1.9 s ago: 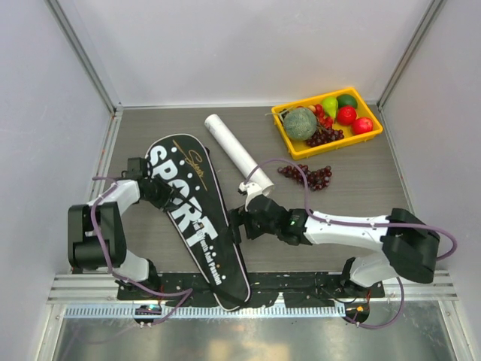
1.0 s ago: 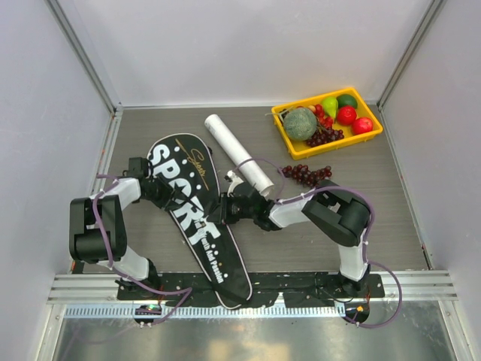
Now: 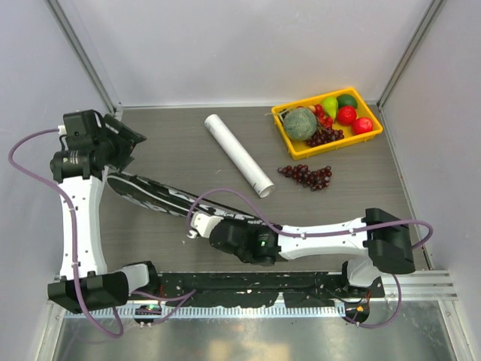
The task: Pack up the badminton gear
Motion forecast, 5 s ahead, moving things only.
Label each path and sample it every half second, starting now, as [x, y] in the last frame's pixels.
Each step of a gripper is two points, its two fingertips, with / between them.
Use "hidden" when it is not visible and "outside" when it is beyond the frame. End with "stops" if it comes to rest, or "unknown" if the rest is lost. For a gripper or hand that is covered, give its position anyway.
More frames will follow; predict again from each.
black racket bag: [197, 209] [219, 209] [225, 215] [228, 220] [231, 227] [234, 234] [242, 240] stops
robot's left gripper: [133, 156]/[144, 137] [115, 183]/[128, 158] [137, 206]/[146, 183] [136, 204]/[144, 179] [145, 198]/[146, 194] [147, 198]/[148, 196] [151, 199]/[151, 197] stops
robot's right gripper: [228, 218]/[229, 216] [243, 218]/[244, 216] [252, 228]/[252, 226] [249, 234]/[250, 232] [246, 234]/[247, 232] [224, 216]/[238, 204] [168, 220]/[180, 211] [161, 224]/[170, 217] [157, 222]/[164, 217] [157, 218]/[163, 214] [159, 212]/[163, 210]

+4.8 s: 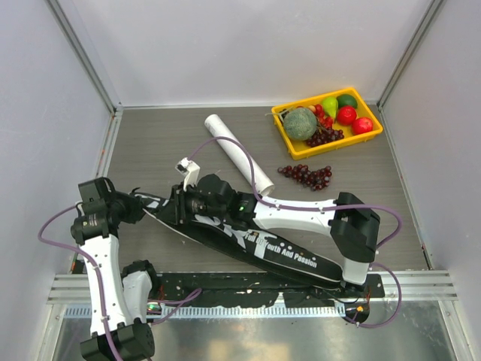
black racket bag: [242, 240] [242, 240] [242, 240] [242, 241] [242, 230] [226, 212] [212, 202] [206, 203] [202, 199] [201, 202] [199, 209]
robot's left gripper: [151, 202]/[151, 201] [151, 202]/[152, 201] [152, 203]/[152, 201] [150, 202]/[150, 201] [143, 199]/[144, 198] [132, 193]/[132, 191] [121, 191]/[121, 189] [117, 196]/[117, 194] [114, 195]/[115, 193] [110, 190]/[110, 188] [109, 178]/[109, 176]
robot's right gripper: [158, 215]/[162, 212] [159, 212]/[163, 210] [159, 212]/[161, 211] [168, 213]/[168, 212] [207, 213]/[207, 213] [264, 215]/[265, 215] [325, 211]/[326, 211] [324, 203]/[325, 203] [317, 195]/[317, 195] [311, 183]/[331, 189] [282, 197]/[301, 195]

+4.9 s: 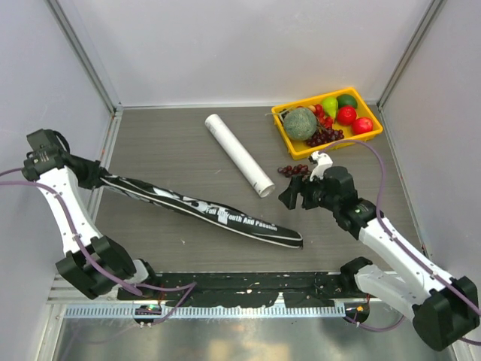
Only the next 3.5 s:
black racket bag: [200, 209] [193, 205] [191, 182] stops
robot's left gripper: [108, 178]/[108, 176] [119, 158]/[120, 157] [127, 126]/[132, 113] [109, 133]/[125, 114] [164, 140]/[185, 136] [175, 170]/[194, 178] [176, 175]/[195, 184] [176, 176]/[195, 185]
robot's right gripper: [281, 196]/[301, 192] [272, 229]/[287, 225] [258, 230]/[274, 225] [257, 217]/[278, 210] [295, 197]/[320, 193] [312, 192]/[338, 190] [317, 190]/[343, 189] [320, 189]/[345, 188]

